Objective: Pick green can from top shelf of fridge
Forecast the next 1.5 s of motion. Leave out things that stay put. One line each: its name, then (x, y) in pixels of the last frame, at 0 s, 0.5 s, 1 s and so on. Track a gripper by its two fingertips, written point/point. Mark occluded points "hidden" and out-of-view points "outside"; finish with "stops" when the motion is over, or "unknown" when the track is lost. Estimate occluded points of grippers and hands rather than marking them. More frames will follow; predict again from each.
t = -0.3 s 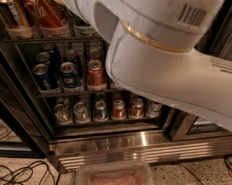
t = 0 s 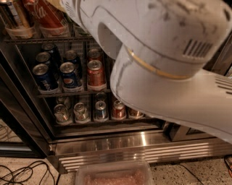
green can: (80, 10) (83, 12) (93, 19) (103, 26)
robot gripper: outside (54, 1)/(96, 0) (66, 8)/(110, 0) (77, 15)/(124, 1)

